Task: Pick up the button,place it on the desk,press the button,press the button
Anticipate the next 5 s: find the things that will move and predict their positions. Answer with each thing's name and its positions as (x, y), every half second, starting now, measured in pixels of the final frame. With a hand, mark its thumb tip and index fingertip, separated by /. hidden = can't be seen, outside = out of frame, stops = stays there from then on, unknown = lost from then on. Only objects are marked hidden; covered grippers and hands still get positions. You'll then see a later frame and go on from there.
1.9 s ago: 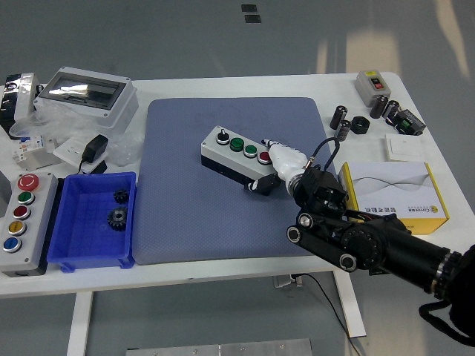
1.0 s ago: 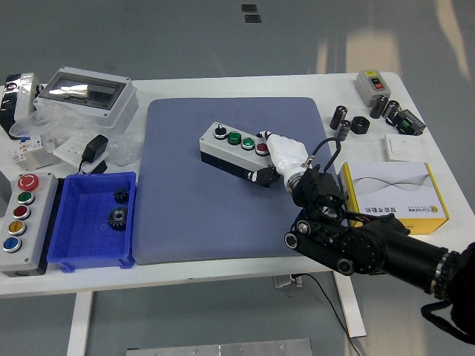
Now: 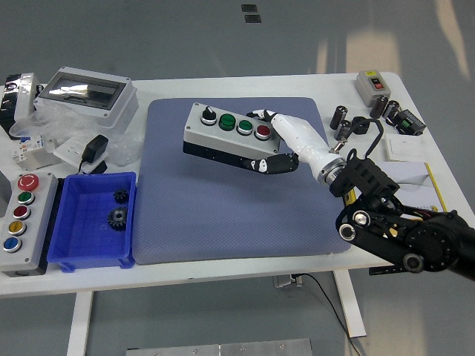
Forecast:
grey four-button control box: (232, 137) (238, 176) (244, 187) (246, 189) (245, 188) (251, 188) (253, 185) stops
white and black robot hand: (246, 164)/(247, 114) (255, 198)/(249, 151) (260, 207)/(255, 162) (262, 208)/(257, 164) (260, 207)/(255, 162) (264, 203)/(256, 158) (263, 186)/(257, 145) (286, 175)/(281, 135) (314, 160)/(306, 123) (305, 177)/(289, 159) (292, 179)/(277, 174)

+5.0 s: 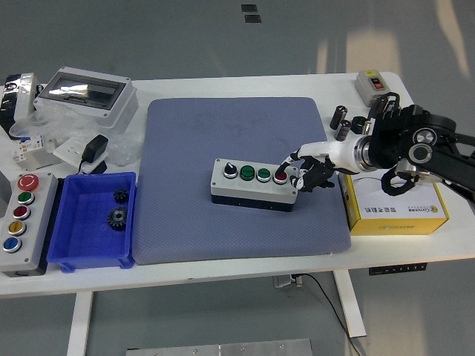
white and black robot hand: (292, 179)/(277, 174) (294, 184)/(280, 179) (286, 153)/(267, 144) (295, 125)/(280, 104) (378, 132)/(396, 87) (374, 134)/(393, 89) (431, 104)/(424, 65) (474, 74)/(455, 30) (431, 85)/(430, 54) (413, 92)/(419, 61) (376, 113)/(390, 82)

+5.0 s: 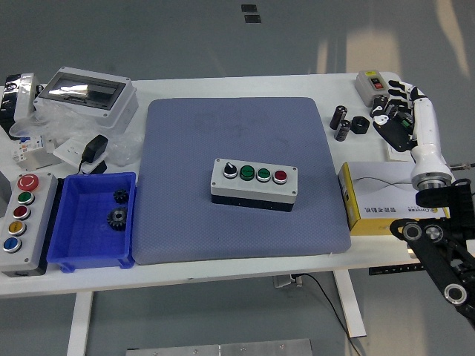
grey four-button control box: (254, 185) (254, 185) (254, 185) (254, 185) (247, 162) (246, 153) stops
white and black robot hand: (376, 113)/(390, 82) (378, 116)/(411, 64) (384, 114)/(426, 57) (388, 115)/(432, 59) (391, 112)/(437, 59) (373, 101)/(410, 49) (304, 120)/(327, 70) (255, 145)/(273, 93) (261, 135)/(281, 85) (268, 128)/(293, 79) (259, 141)/(281, 93)
human hand on the left: outside outside (163, 22)/(152, 28) (266, 153)/(235, 174) (276, 167)/(240, 177) (218, 92)/(208, 102) outside outside outside outside outside
human hand on the right: outside outside outside outside (244, 9)/(248, 13) (241, 10)/(245, 13) (198, 7)/(203, 11) outside outside outside outside

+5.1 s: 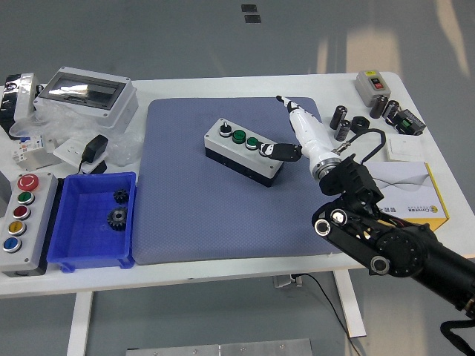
grey four-button control box: (246, 152) (246, 152) (246, 152) (246, 152) (245, 155) (244, 142) (244, 176) (250, 194) (259, 196) (263, 197) (263, 190)
white and black robot hand: (256, 145)/(278, 97) (244, 161)/(259, 116) (243, 172)/(257, 127) (246, 174)/(260, 129) (243, 177)/(259, 134) (247, 165)/(261, 122) (255, 196)/(250, 152) (265, 212)/(254, 169) (273, 215)/(266, 171) (277, 214)/(267, 169) (284, 205)/(271, 161)

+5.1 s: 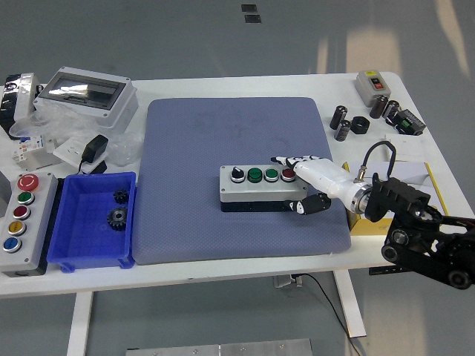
white and black robot hand: (285, 203)/(272, 159) (290, 196)/(276, 159) (306, 185)/(293, 147) (309, 179)/(297, 144) (305, 179)/(291, 158) (305, 178)/(291, 169) (306, 182)/(293, 174) (301, 175)/(286, 166) (288, 154)/(270, 143) (329, 90)/(325, 70) (373, 106)/(372, 79)

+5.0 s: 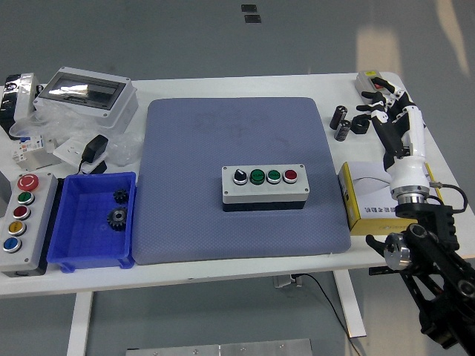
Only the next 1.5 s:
white and black robot hand: (373, 106)/(372, 79) (441, 90)/(444, 65) (463, 87)/(463, 63) (446, 94)/(444, 69)

